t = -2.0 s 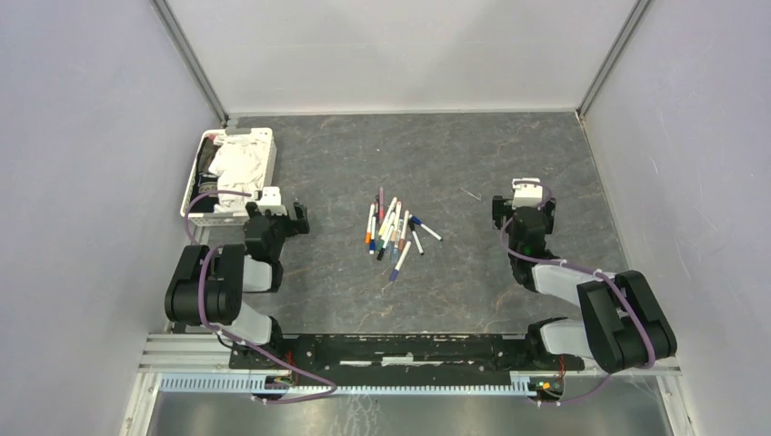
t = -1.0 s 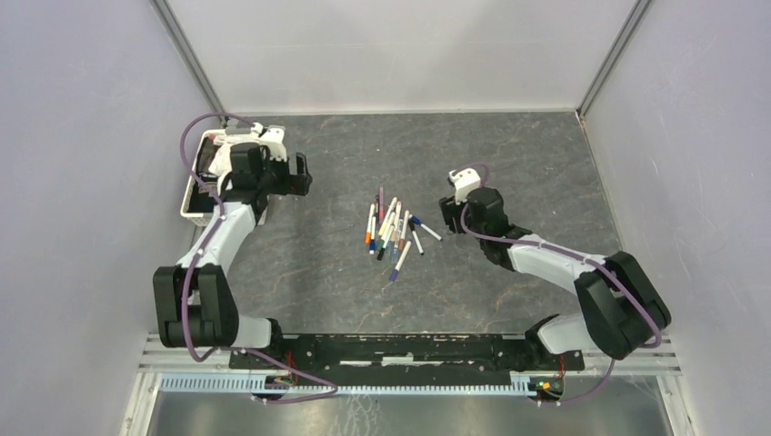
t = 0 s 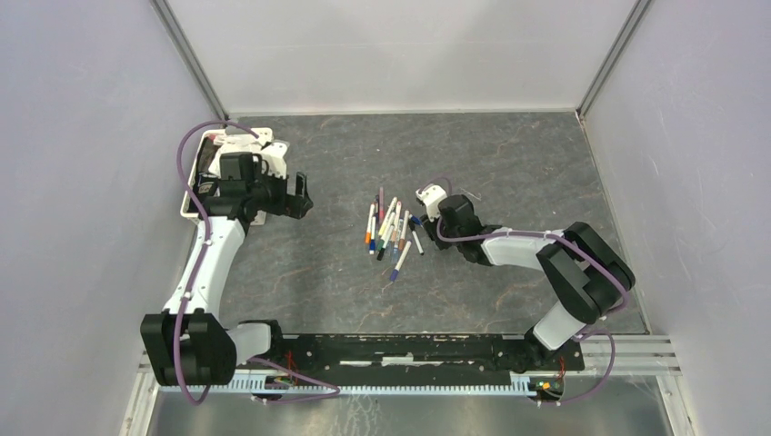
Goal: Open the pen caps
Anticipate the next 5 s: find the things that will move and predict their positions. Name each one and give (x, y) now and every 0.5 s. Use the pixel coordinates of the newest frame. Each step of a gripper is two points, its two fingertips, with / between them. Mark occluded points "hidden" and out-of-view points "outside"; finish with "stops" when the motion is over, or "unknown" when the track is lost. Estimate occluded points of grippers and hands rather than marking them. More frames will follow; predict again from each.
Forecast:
white pen with blue cap: (426, 229) (406, 230) (386, 231) (364, 239) (358, 246) (357, 249) hidden hidden hidden hidden hidden
blue pen cap: (416, 220) (395, 223) (375, 226) (354, 234) (346, 242) (345, 246) hidden hidden hidden hidden (317, 224)
robot's left gripper: (282, 195)/(311, 203) (285, 200)/(313, 210) (305, 204)/(323, 225) (332, 210)/(339, 243) (341, 231)/(340, 259) (341, 240)/(341, 253) (340, 246)/(340, 248) (338, 254)/(338, 256) (341, 255)/(341, 257) (318, 236)/(318, 238) (316, 229)/(317, 231)
robot's right gripper: (430, 235)/(437, 230) (437, 232)/(437, 232) (416, 223)/(416, 223) (379, 243)/(379, 243) (371, 250)/(371, 250) (367, 253)/(367, 253) (358, 269)/(363, 258) (348, 266)/(351, 258) (355, 259)/(355, 259) (389, 261)/(389, 261) (453, 221)/(453, 221)

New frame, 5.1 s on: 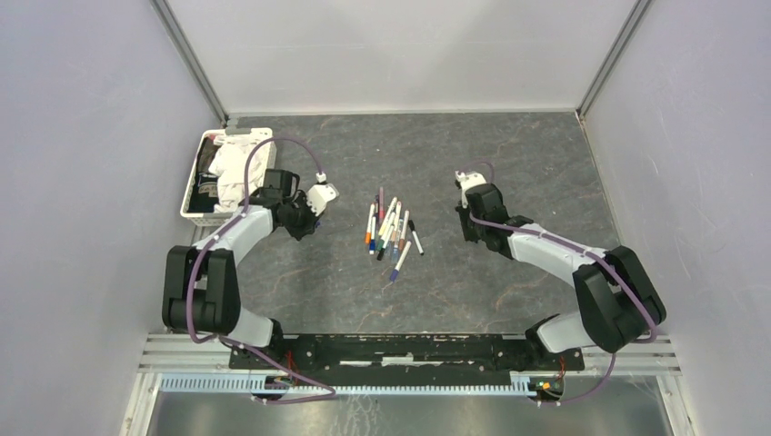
white pen with purple cap: (400, 261) (400, 261) (400, 261) (400, 261) (400, 261) (401, 262) (404, 264) (407, 265) (409, 265) (392, 244) (364, 220)
purple pen cap: (394, 275) (394, 275) (394, 275) (394, 275) (394, 275) (395, 276) (403, 277) (412, 278) (418, 278) (396, 258) (366, 238)
robot's left gripper: (312, 228)/(313, 230) (308, 228)/(313, 234) (305, 204)/(323, 224) (299, 194)/(320, 214) (288, 198)/(310, 217) (287, 203)/(310, 221) (288, 205)/(310, 223) (291, 205)/(313, 224) (298, 210)/(317, 228) (305, 212)/(322, 231) (320, 215)/(332, 233)
robot's right gripper: (467, 227)/(467, 227) (484, 232)/(486, 232) (480, 231)/(490, 230) (433, 217)/(444, 213) (397, 255)/(404, 251) (401, 255)/(408, 251) (401, 256)/(410, 252) (403, 258)/(409, 255) (407, 259)/(407, 259) (389, 235)/(389, 235) (355, 203)/(355, 203)

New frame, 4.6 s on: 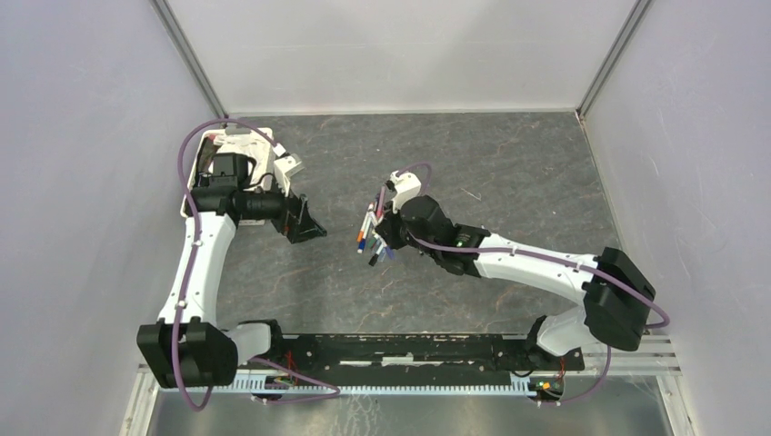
white pen with purple cap: (387, 237) (355, 213) (336, 201) (335, 207) (336, 223) (339, 244) (340, 251) hidden hidden hidden hidden
purple pen cap: (389, 252) (357, 232) (337, 220) hidden hidden hidden hidden hidden hidden hidden hidden
robot's left gripper: (311, 213)/(326, 231) (323, 214)/(334, 229) (338, 217)/(343, 226) (341, 226)/(341, 226) (320, 243)/(320, 243) (319, 247)/(319, 247) (314, 248)/(314, 248) (312, 248)/(312, 248) (313, 247)/(313, 247) (322, 235)/(318, 263) (324, 253)/(323, 257)
robot's right gripper: (379, 227)/(379, 227) (346, 193)/(346, 193) (337, 190)/(337, 190) (339, 193)/(340, 193) (362, 198)/(380, 191) (340, 249)/(351, 241) (341, 245)/(353, 239) (330, 247)/(339, 242) (327, 257)/(330, 255) (338, 262)/(338, 262) (337, 260)/(338, 260)

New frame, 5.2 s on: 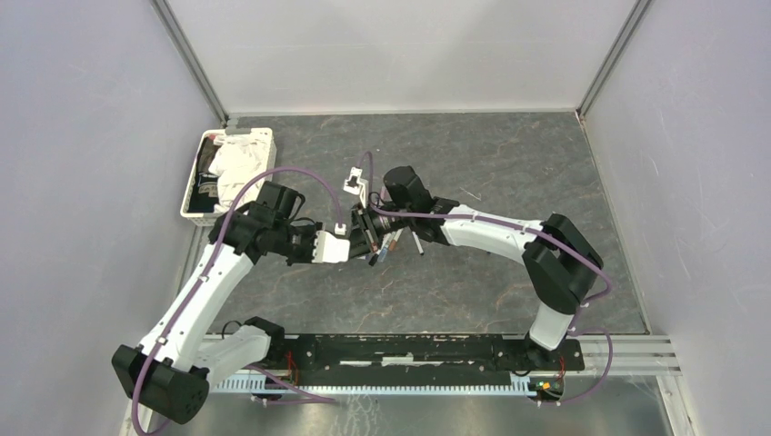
white pen with purple cap: hidden hidden (405, 248) hidden hidden (469, 238) stops
robot's left gripper: (324, 251)/(324, 253) (314, 239)/(314, 242) (322, 237)/(322, 239) (316, 233)/(317, 236) (312, 208)/(324, 234) (307, 188)/(324, 213) (281, 176)/(305, 196) (275, 185)/(300, 204) (275, 188)/(300, 207) stops
robot's right gripper: (340, 258)/(340, 258) (381, 268)/(381, 268) (425, 234)/(426, 233) (457, 233)/(458, 233) (463, 235)/(468, 234) (467, 237)/(475, 236) (426, 207)/(435, 204) (394, 227)/(400, 225) (397, 230)/(403, 229) (402, 225)/(408, 223) (403, 224)/(410, 222)

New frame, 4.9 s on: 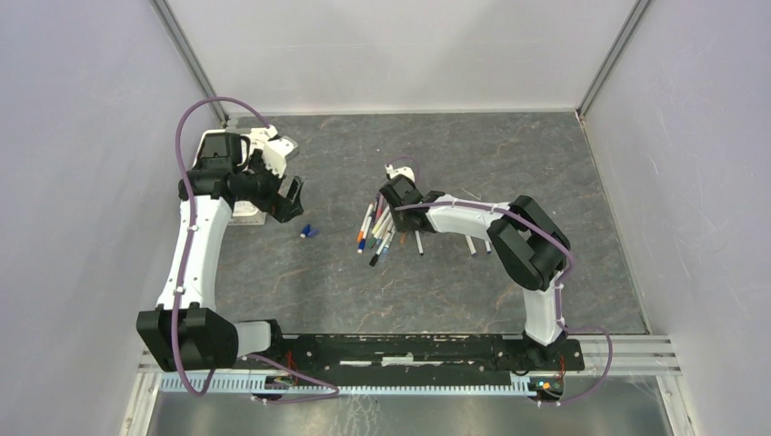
white pen with brown cap: (404, 226) (406, 224) (380, 198) (350, 199) (336, 203) (333, 212) (325, 230) hidden hidden hidden hidden
robot's left gripper: (277, 191)/(302, 210) (286, 197)/(309, 215) (304, 205)/(323, 220) (332, 216)/(345, 231) (343, 223)/(346, 226) (332, 228)/(333, 231) (313, 241)/(314, 245) (310, 250)/(310, 254) stops
robot's right gripper: (403, 224)/(410, 222) (409, 222)/(409, 222) (382, 200)/(382, 200) (345, 198)/(345, 198) (339, 201)/(339, 201) (337, 187)/(348, 186) (336, 214)/(348, 210) (332, 241)/(342, 239) (341, 230)/(352, 229) (332, 240)/(341, 240) (329, 244)/(337, 244)

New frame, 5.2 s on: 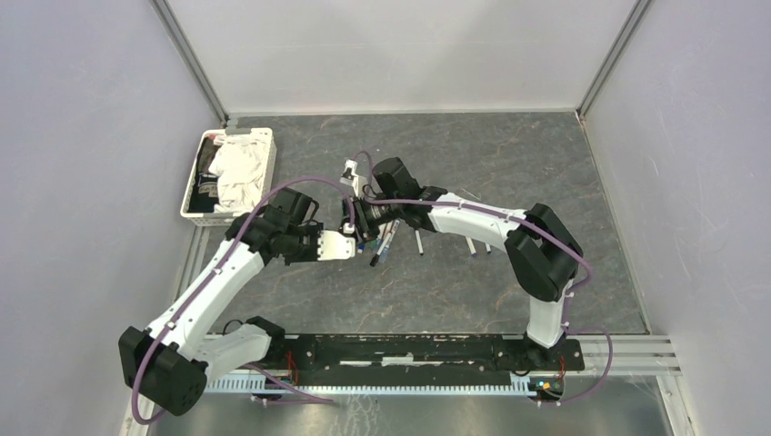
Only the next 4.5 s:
white pen with brown cap: hidden hidden (345, 252) (344, 254) (345, 256) (350, 258) (353, 259) (363, 257) (374, 255) (415, 243)
robot's left gripper: (310, 248)/(310, 252) (310, 246)/(310, 250) (325, 238)/(323, 260) (331, 253)/(331, 254) (328, 256)/(328, 256) (327, 258)/(327, 259) (328, 253)/(326, 266) (330, 255)/(329, 258) (332, 248)/(332, 251) (302, 238)/(302, 241)
robot's right gripper: (332, 252)/(338, 251) (337, 256)/(338, 256) (361, 265)/(361, 265) (360, 263)/(360, 263) (343, 251)/(347, 248) (337, 265)/(338, 265) (344, 262)/(345, 262) (344, 263)/(344, 263) (356, 259)/(356, 258) (395, 256)/(395, 256)

